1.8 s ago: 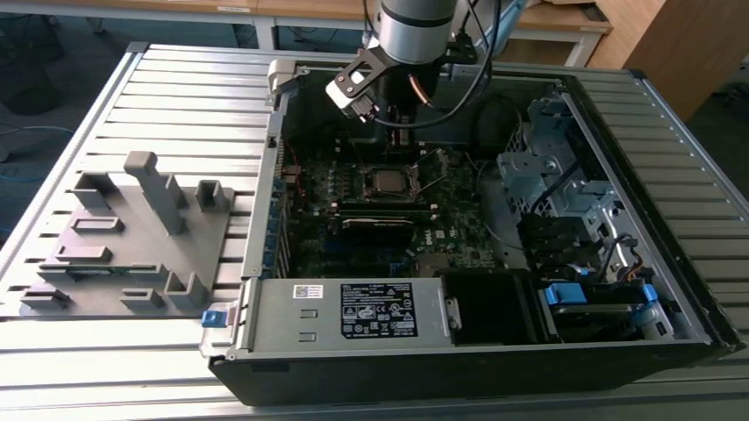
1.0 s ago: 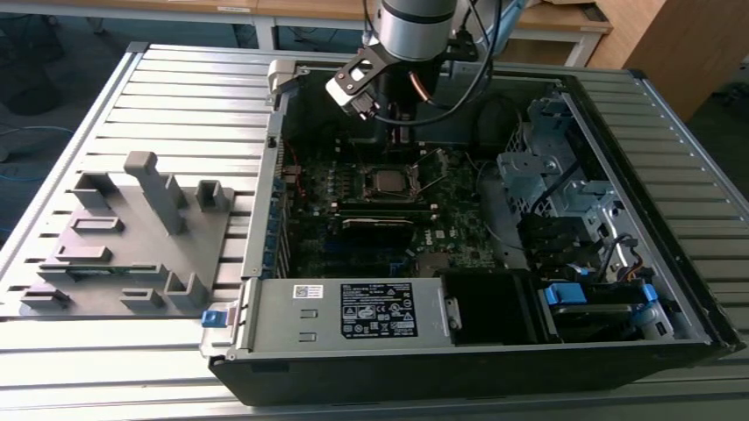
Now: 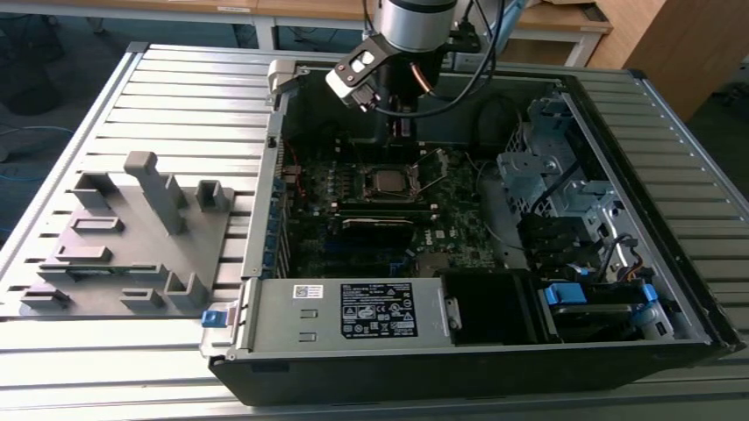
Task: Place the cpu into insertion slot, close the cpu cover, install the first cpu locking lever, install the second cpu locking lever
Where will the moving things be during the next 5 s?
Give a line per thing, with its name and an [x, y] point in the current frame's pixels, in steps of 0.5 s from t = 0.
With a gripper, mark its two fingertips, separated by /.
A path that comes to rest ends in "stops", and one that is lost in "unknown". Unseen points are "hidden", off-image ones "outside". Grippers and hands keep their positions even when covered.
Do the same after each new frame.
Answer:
gripper: [396, 154]/[396, 154] [396, 154]/[396, 154] [397, 154]/[397, 154] [401, 153]/[401, 153] [408, 153]/[408, 153] [415, 153]/[415, 153] [418, 153]/[418, 153] stops

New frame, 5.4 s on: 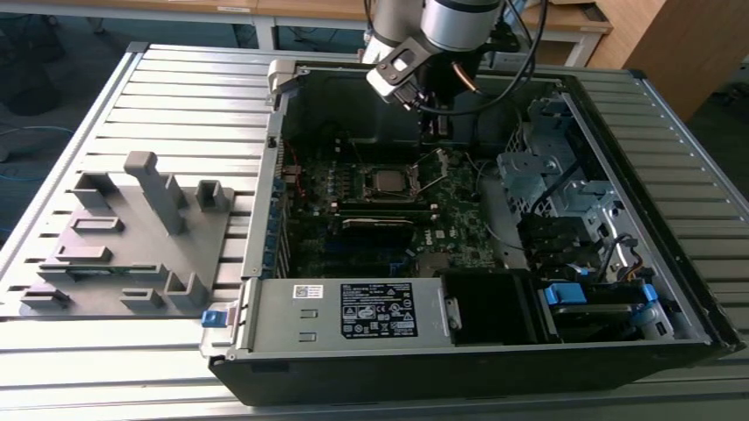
gripper: [425, 152]/[425, 152] [431, 152]/[431, 151] [438, 151]/[438, 151] [444, 151]/[444, 151] [450, 151]/[450, 151] [452, 151]/[452, 151] [452, 151]/[452, 151] [455, 152]/[455, 152] [458, 153]/[458, 153] stops

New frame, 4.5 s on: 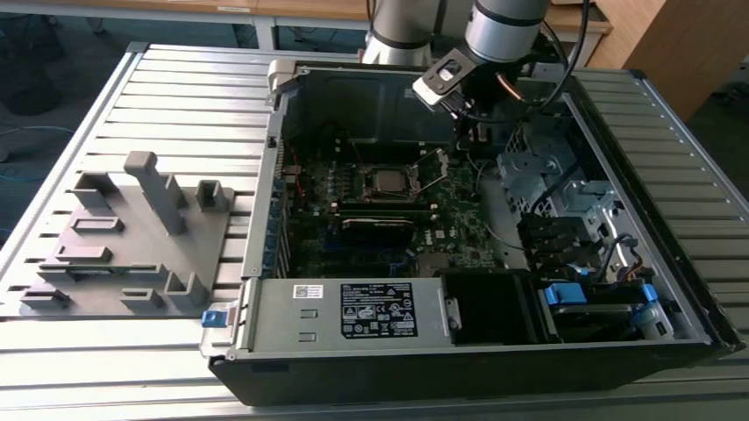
metal CPU socket cover: [429, 171] [429, 171] [429, 171] [429, 170] [426, 169] [422, 168] [418, 167] [411, 168] [395, 177] [389, 181] [389, 181]
gripper: [458, 156]/[458, 156] [458, 158]/[458, 158] [458, 159]/[458, 159] [456, 159]/[456, 159] [450, 159]/[450, 159] [441, 159]/[441, 159] [434, 159]/[434, 159] [430, 159]/[430, 159] [426, 159]/[426, 159] stops

